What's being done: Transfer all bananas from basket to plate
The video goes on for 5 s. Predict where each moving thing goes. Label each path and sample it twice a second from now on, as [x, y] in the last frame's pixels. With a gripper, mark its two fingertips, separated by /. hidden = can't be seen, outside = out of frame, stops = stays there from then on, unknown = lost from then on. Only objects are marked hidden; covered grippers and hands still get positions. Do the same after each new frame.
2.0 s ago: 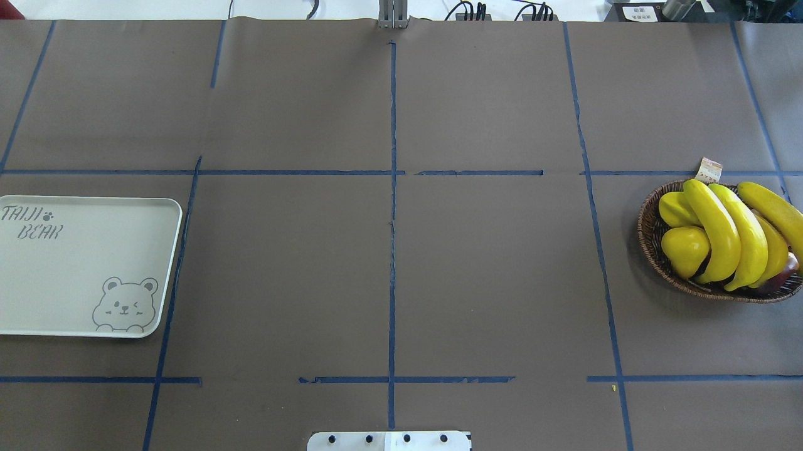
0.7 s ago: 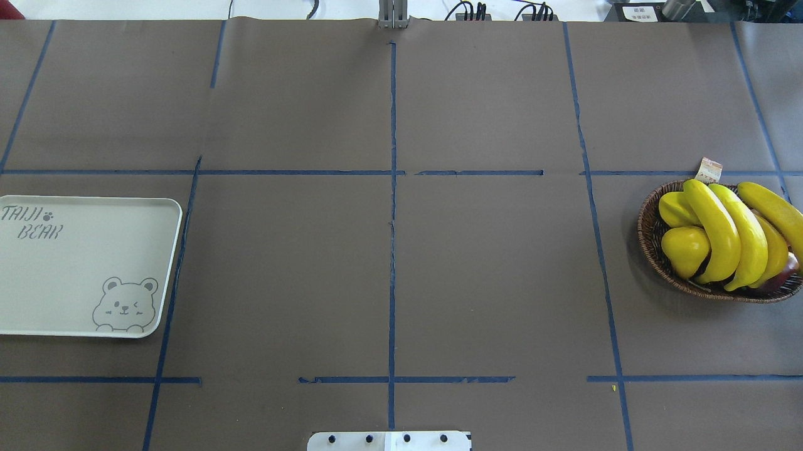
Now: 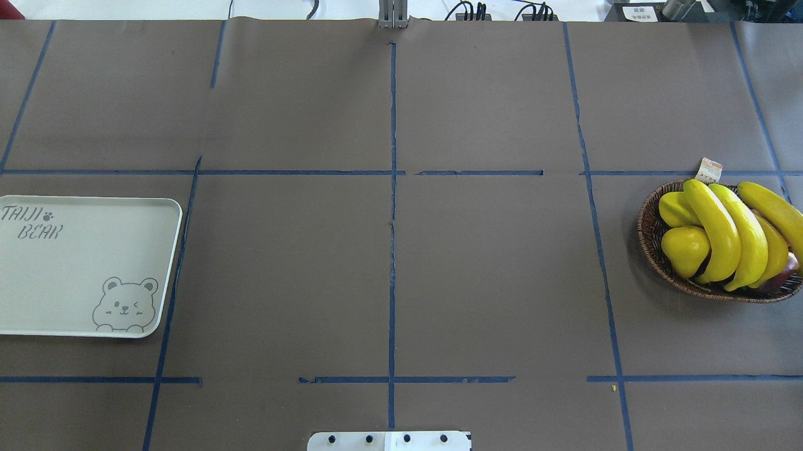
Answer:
yellow banana: [778, 217] [778, 217] [778, 217] [778, 217] [778, 217] [778, 217] [778, 217] [778, 217] [776, 214] [778, 206] [786, 182]
robot's right gripper: outside outside outside outside outside outside [789, 235]/outside [786, 235]/outside [788, 238]/outside [793, 237]/outside outside

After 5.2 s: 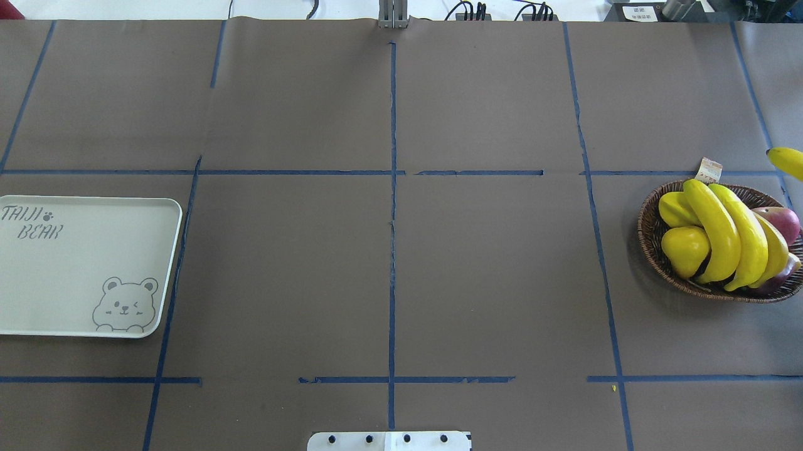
yellow banana: [790, 164] [731, 124] [618, 125] [512, 134] [470, 151] [429, 168] [402, 182] [399, 191] [389, 196] [368, 196] [293, 196]
robot's left gripper: outside outside outside [97, 112]/[139, 90] [244, 126]/[281, 88] [323, 148]/[353, 101] [367, 165]/[398, 120] [378, 166]/[407, 126] [392, 156]/[404, 139] [387, 157]/[399, 141] [304, 159]/[318, 146]
robot's right gripper: outside [744, 142]/[758, 140] [596, 133]/[615, 132] [497, 151]/[518, 152] [424, 187]/[446, 188] [401, 199]/[423, 201] [391, 205]/[413, 206] [387, 212]/[410, 213] [380, 211]/[410, 212] [377, 207]/[429, 209] [443, 175]/[491, 182]

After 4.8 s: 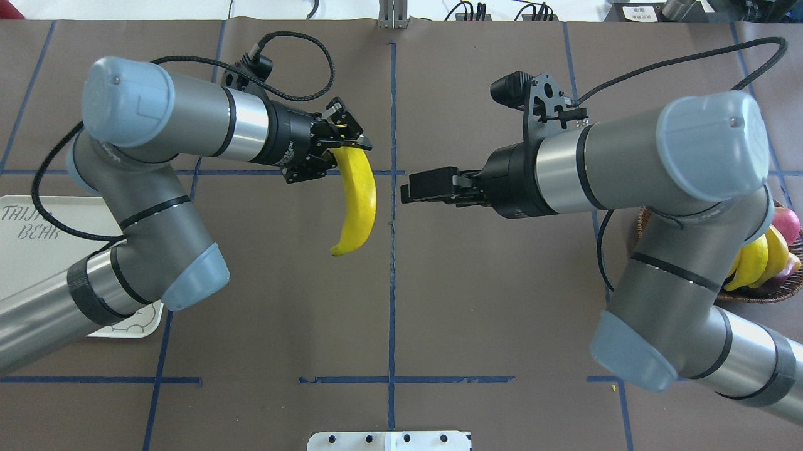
yellow banana: [356, 195] [208, 202] [55, 236] [19, 242] [6, 245] [14, 245] stops
robot's left gripper: [353, 160]/[366, 145] [222, 165]/[237, 155] [73, 200]/[91, 195] [16, 222]/[36, 219] outside/[20, 217] [7, 209]/[28, 207] outside/[34, 207] outside/[41, 206] outside/[35, 191] stops
robot's right gripper: [407, 193]/[457, 197] [486, 160]/[534, 169] [527, 164]/[575, 171] [546, 160]/[593, 167] [548, 159]/[595, 166] [554, 155]/[601, 163] [571, 153]/[618, 162] [659, 166]/[707, 166] [713, 195]/[762, 189] [730, 213]/[779, 206] [719, 221]/[767, 212]

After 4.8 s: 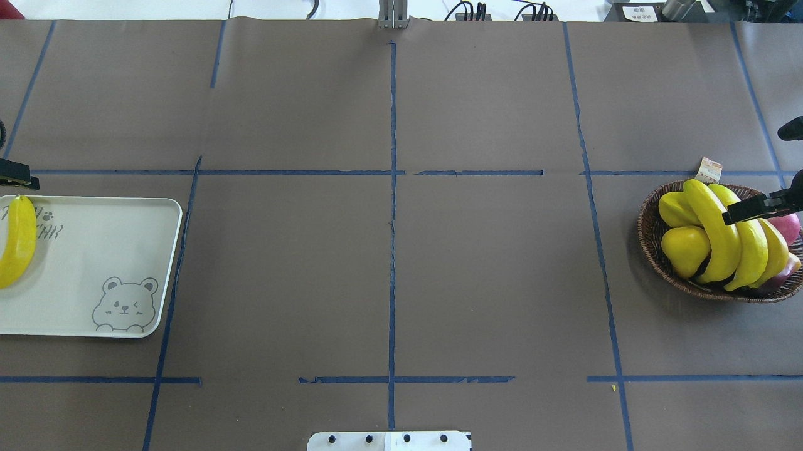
robot's right gripper: [726, 219]/[775, 210] [723, 226]/[771, 217] [740, 239]/[784, 231] [742, 242]/[782, 234] [740, 245]/[773, 238] [741, 247]/[773, 241] stops

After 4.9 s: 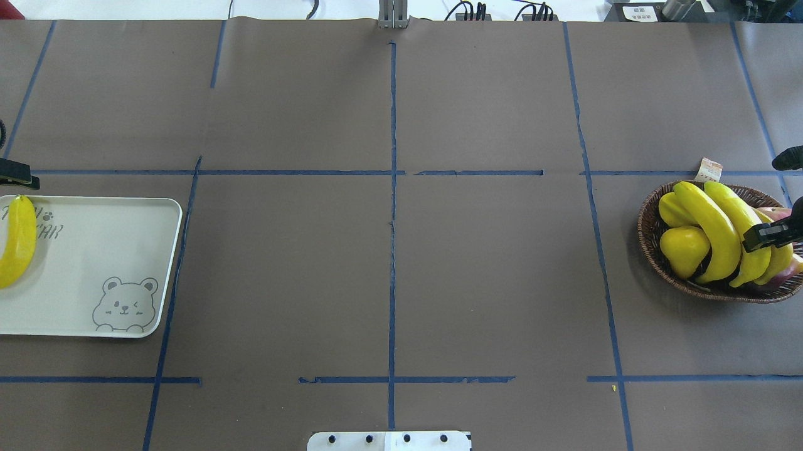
yellow banana: [745, 232] [749, 229] [752, 227] [757, 213] [723, 187] [618, 172] [526, 190] [434, 208] [397, 220] [393, 226] [391, 231]
robot's left gripper: outside/[36, 185] outside/[36, 185] outside/[36, 185] outside/[36, 184] outside/[43, 178] [71, 149]/[115, 135] [176, 142]/[209, 111] [275, 153]/[300, 107] [350, 192]/[377, 148] [375, 211]/[404, 170] [385, 213]/[408, 183]
robot's right gripper: [747, 246]/[774, 241] [744, 247]/[770, 242] [747, 245]/[768, 241] [770, 233]/[793, 230] [733, 197]/[755, 194] [607, 181]/[627, 179] [492, 203]/[515, 202] [414, 234]/[436, 235] [392, 246]/[415, 246] [389, 250]/[412, 250] [385, 249]/[408, 249]

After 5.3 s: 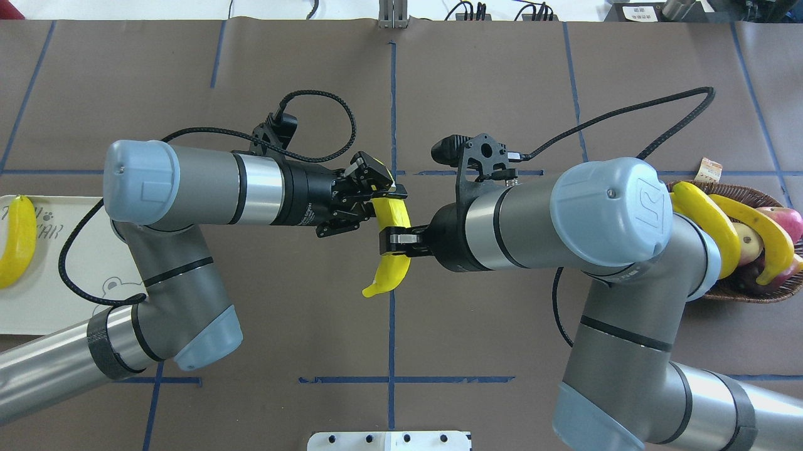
yellow banana: [391, 233] [384, 232] [295, 204] [191, 203] [92, 232] [37, 245] [43, 252] stops
robot's left gripper: [391, 209]/[404, 192] [386, 209]/[400, 193] [308, 182]/[322, 168] [178, 185]/[193, 175] [69, 221]/[87, 213] [38, 228]/[57, 222] [23, 227]/[66, 213] [39, 227]/[84, 210] [43, 224]/[88, 207] stops
robot's right gripper: [383, 248]/[410, 248] [373, 244]/[429, 245] [400, 228]/[454, 231] [453, 206]/[504, 213] [501, 185]/[554, 192] [509, 181]/[562, 188] [522, 172]/[576, 180] [592, 177]/[645, 180] [684, 205]/[736, 194] [705, 223]/[754, 210] [705, 236]/[752, 224]

